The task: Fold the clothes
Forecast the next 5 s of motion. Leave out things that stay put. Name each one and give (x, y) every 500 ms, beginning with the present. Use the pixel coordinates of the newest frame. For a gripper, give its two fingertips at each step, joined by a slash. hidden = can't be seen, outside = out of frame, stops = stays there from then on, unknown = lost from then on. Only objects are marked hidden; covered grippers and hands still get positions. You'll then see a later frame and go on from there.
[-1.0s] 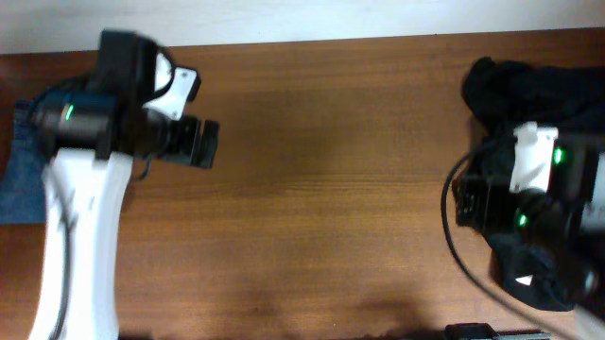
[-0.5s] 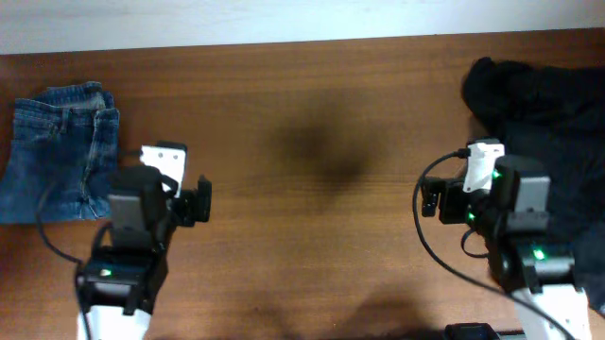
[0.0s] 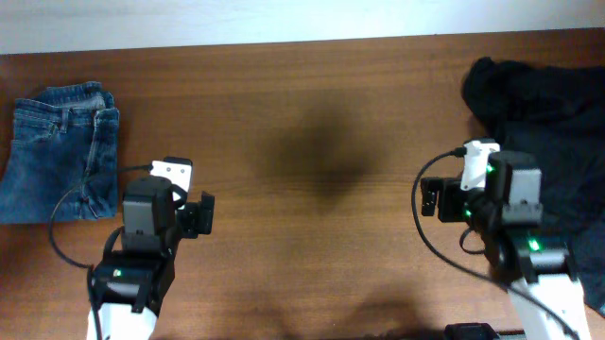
robot's left gripper: (146, 190)/(199, 194) (145, 205)/(197, 202) (150, 208)/(200, 206) (152, 210)/(202, 208) (152, 210)/(202, 208) (153, 210)/(202, 208) (153, 210)/(202, 208) (153, 223)/(202, 220) (148, 230)/(198, 224) (128, 220)/(183, 211) (140, 223)/(192, 216)
robot's right gripper: (423, 182)/(473, 181) (439, 188)/(494, 187) (433, 188)/(485, 187) (438, 209)/(491, 208) (427, 201)/(479, 196) (419, 206)/(468, 202) stops

